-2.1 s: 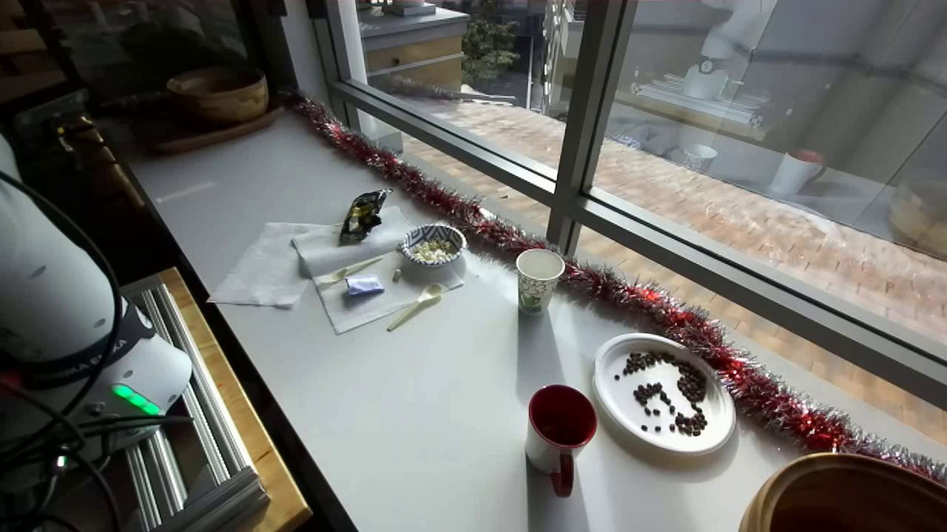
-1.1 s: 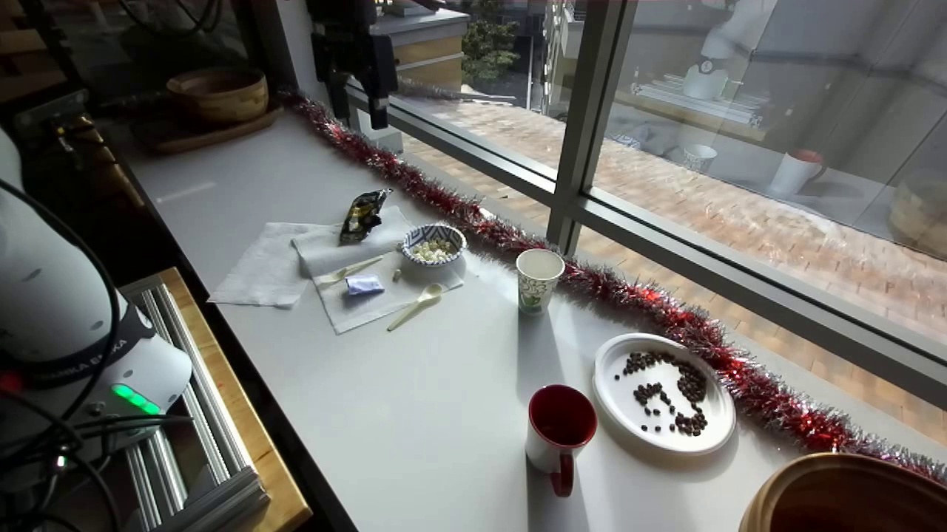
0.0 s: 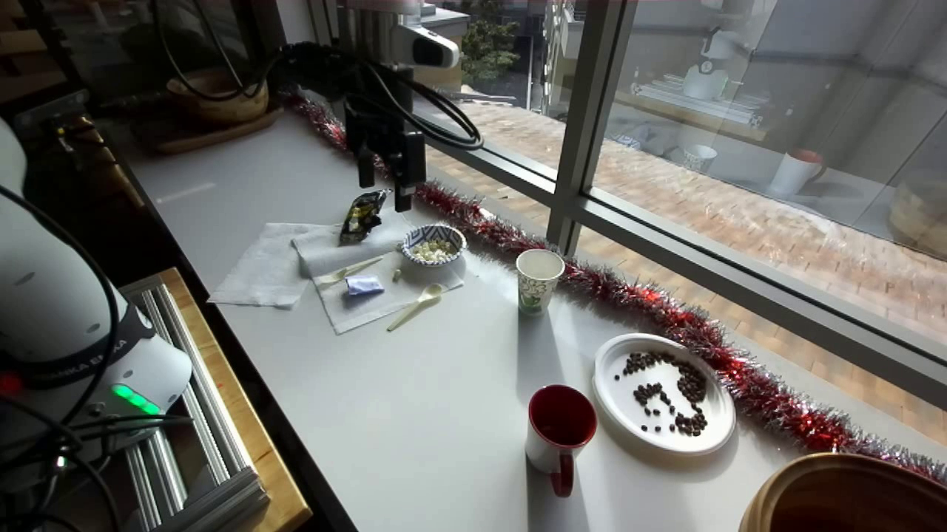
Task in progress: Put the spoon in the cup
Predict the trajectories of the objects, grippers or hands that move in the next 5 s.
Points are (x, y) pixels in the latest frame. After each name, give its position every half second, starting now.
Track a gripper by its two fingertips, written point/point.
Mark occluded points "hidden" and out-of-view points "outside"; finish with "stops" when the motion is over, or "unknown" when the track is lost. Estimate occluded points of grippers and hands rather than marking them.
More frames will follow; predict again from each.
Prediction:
gripper: (404, 210)/(371, 188) (399, 261)/(367, 233) (407, 296)/(371, 267) (404, 322)/(369, 296) (406, 321)/(373, 297) (418, 311)/(388, 290) (420, 310)/(399, 295) (417, 309)/(410, 304) (418, 314)/(406, 304) (417, 316)/(407, 308) (410, 299)/(406, 296)

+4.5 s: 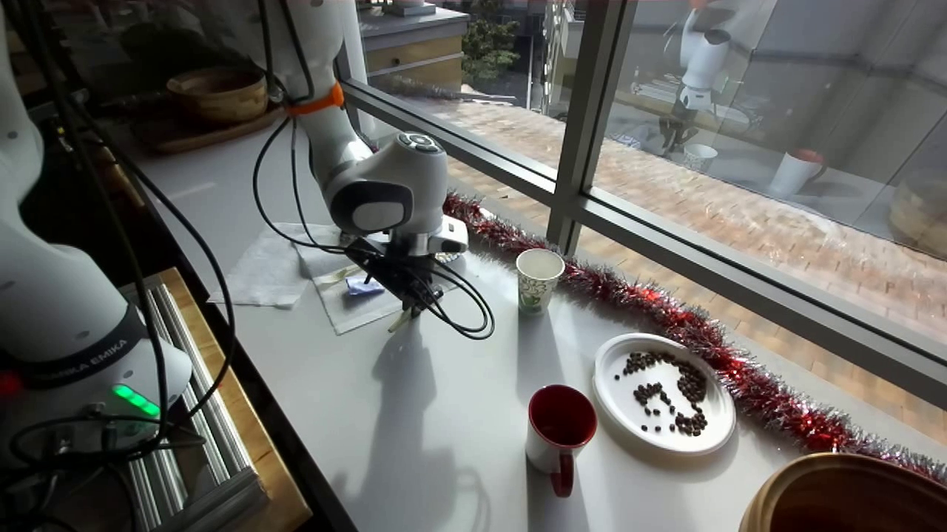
cream plastic spoon: (417, 307) (420, 288) (425, 267) (439, 240) (454, 213) (476, 203) (513, 227) (525, 241) (527, 253) (537, 263) (540, 273)
gripper: (416, 315)/(407, 308) (410, 297)/(406, 294) (417, 279)/(412, 277) (407, 281)/(402, 279) (423, 205)/(416, 205) (484, 201)/(475, 201) (532, 238)/(523, 237) (534, 240)/(525, 240) (532, 252)/(524, 252) (546, 256)/(539, 255) (553, 267)/(545, 267)

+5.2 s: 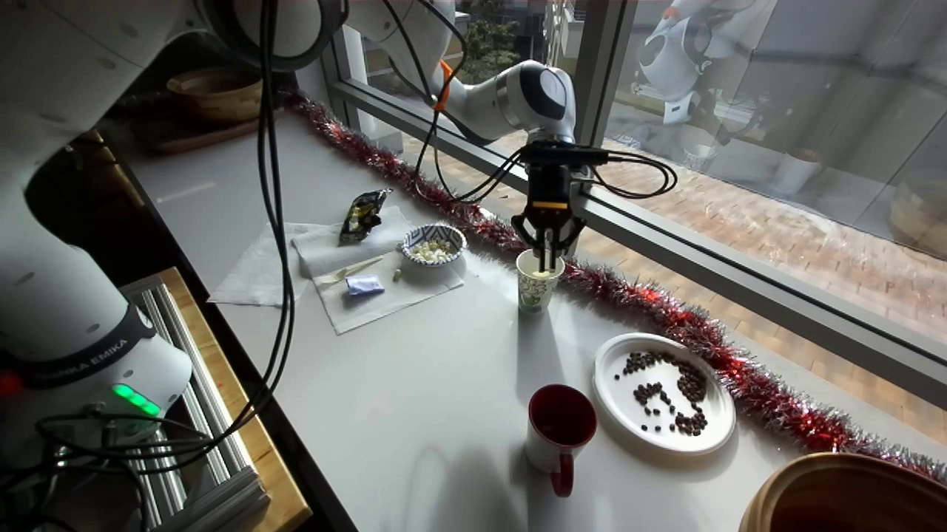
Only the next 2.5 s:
gripper: (552, 272)/(545, 272) (550, 278)/(543, 278) (555, 271)/(531, 271) (564, 228)/(516, 230) (535, 199)/(484, 191) (477, 162)/(427, 150)

